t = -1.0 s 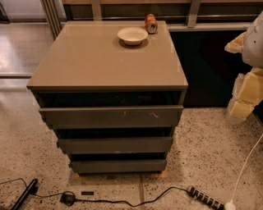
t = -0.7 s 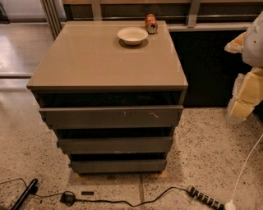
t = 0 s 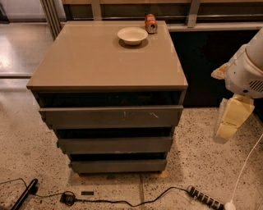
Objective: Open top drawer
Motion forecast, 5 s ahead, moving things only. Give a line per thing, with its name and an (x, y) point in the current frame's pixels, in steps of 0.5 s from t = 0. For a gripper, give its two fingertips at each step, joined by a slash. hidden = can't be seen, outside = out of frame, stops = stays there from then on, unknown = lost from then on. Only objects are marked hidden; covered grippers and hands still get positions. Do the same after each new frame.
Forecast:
robot gripper with yellow fingers: (212, 75)/(219, 140) (197, 91)/(204, 151) (182, 95)/(186, 146) (181, 99)/(184, 148) (173, 104)/(175, 149) (167, 108)/(167, 148) (167, 109)/(165, 148) (163, 107)/(160, 144) (160, 97)/(155, 132) (159, 100)/(154, 135) (158, 103)/(154, 138)

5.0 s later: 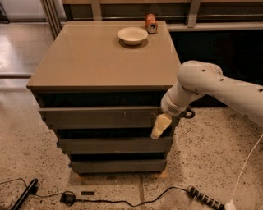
gray top drawer: (111, 112) (111, 112) (111, 112) (111, 114) (110, 117) (110, 117) (110, 117) (110, 118) (109, 119) (108, 124) (107, 128)
robot gripper with yellow fingers: (158, 103)/(154, 138) (159, 104)/(155, 140) (159, 105)/(156, 143) (160, 107)/(158, 146) (163, 112)/(163, 151) (163, 110)/(161, 148) (161, 106)/(157, 142) (163, 110)/(162, 147) (163, 114)/(166, 152) (167, 124)/(176, 161) (170, 132)/(184, 170)

